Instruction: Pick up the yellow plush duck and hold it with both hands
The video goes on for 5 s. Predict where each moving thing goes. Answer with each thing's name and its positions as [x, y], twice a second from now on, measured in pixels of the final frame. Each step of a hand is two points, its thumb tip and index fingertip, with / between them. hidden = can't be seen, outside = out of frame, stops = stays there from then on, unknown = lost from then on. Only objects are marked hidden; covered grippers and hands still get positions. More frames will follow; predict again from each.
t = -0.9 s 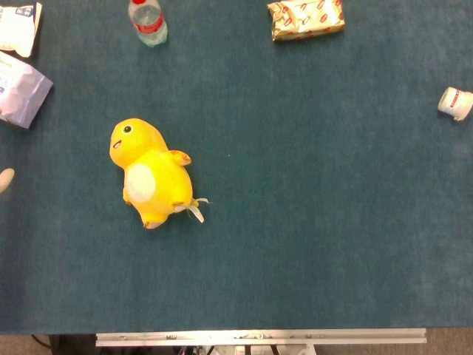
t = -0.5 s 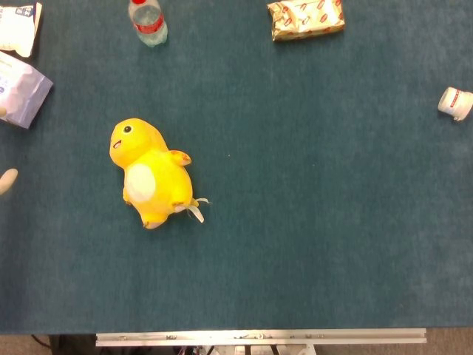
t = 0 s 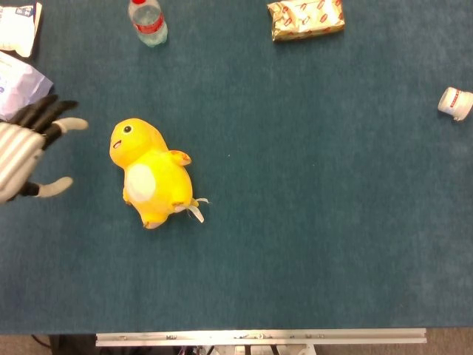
yellow plush duck: [152, 172] [152, 172] [152, 172] [150, 173] [142, 170] [134, 163] [143, 155] [165, 153] [175, 146] [185, 146] [192, 150]
left robot hand: [70, 180]/[86, 124] [98, 175]/[130, 124] [119, 172]/[164, 128] [125, 175]/[175, 137] [118, 173]/[157, 141] [108, 168]/[133, 133] [118, 167]/[130, 122] [141, 170]/[146, 119] [154, 166]/[154, 113] [164, 166]/[164, 113] [170, 169]/[173, 117]
right robot hand: outside outside outside outside outside [439, 160]/[441, 81] [361, 176]/[347, 97] [297, 191]/[274, 103] [262, 190]/[239, 99] [238, 188]/[216, 96] [227, 190]/[204, 99]

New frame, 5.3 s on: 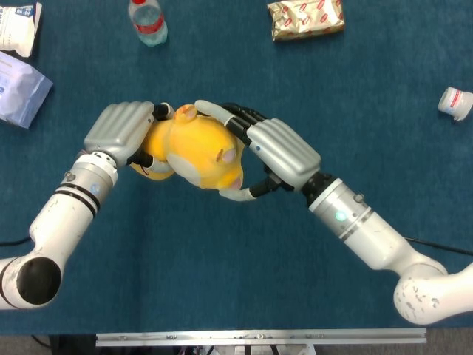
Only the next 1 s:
left robot hand: [169, 167]/[172, 116] [170, 165]/[173, 114] [175, 168]/[182, 108]
right robot hand: [221, 192]/[197, 104] [222, 172]/[197, 112] [229, 155]/[205, 117]

